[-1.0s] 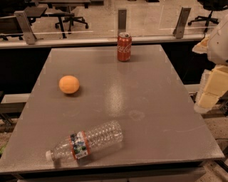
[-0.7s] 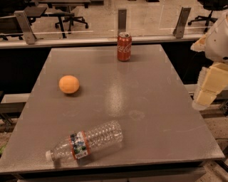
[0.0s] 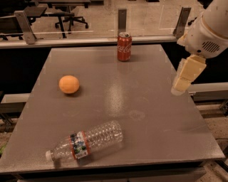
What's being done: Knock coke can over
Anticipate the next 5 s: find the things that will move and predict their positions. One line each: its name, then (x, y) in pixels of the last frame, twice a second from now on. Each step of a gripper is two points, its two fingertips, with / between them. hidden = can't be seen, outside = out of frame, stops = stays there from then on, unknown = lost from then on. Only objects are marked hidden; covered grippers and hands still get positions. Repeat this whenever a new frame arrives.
red coke can: (124, 47) (124, 47) (124, 47) (124, 47) (124, 47) (124, 47) (124, 47) (125, 46) (127, 44) (132, 44) (137, 50)
robot gripper: (176, 92)/(180, 43) (158, 79)/(170, 40) (141, 68)/(159, 39) (132, 65)/(147, 39) (124, 61)/(135, 40) (117, 57)/(126, 40) (117, 52)/(123, 40) (119, 50)/(121, 43) (122, 47)/(124, 41) (126, 47)/(128, 41) (132, 53)/(134, 47)

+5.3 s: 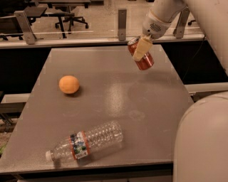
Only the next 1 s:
red coke can: (141, 54) (141, 61) (138, 68)
robot gripper: (136, 58)/(137, 52) (137, 67)/(138, 60) (135, 74)/(136, 66)

